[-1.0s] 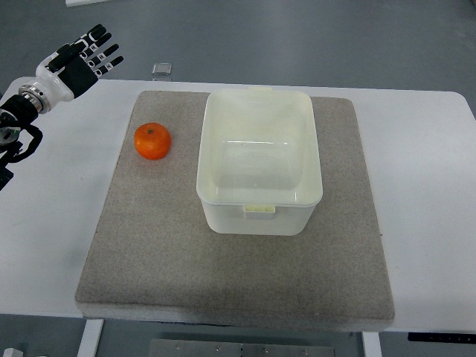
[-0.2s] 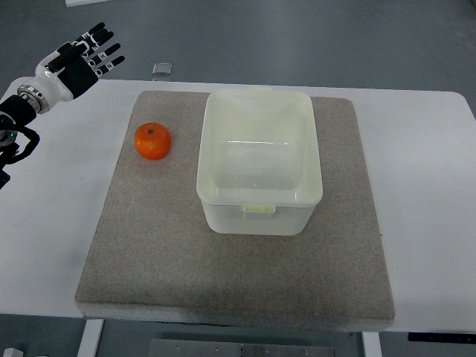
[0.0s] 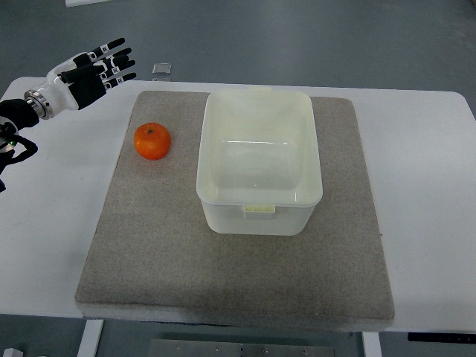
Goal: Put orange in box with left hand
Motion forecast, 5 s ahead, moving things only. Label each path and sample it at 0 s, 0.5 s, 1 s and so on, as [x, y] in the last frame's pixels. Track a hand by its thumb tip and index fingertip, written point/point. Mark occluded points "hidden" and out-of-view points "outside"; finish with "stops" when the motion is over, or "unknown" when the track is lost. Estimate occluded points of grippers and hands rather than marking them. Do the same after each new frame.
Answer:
orange: [152, 141] [152, 141] [152, 141] [152, 141] [152, 143] [166, 142] [204, 136] [241, 130] [259, 129] [257, 162] [252, 208]
left robot hand: [103, 68]/[123, 40] [134, 101]/[138, 56] [142, 136]/[167, 84] [145, 153]/[175, 106] [148, 163]/[178, 126] [159, 163]/[187, 136] [194, 158]/[227, 132] [228, 152]/[266, 128] [244, 153]/[290, 124] [215, 102]/[241, 73] [168, 25]/[161, 0]

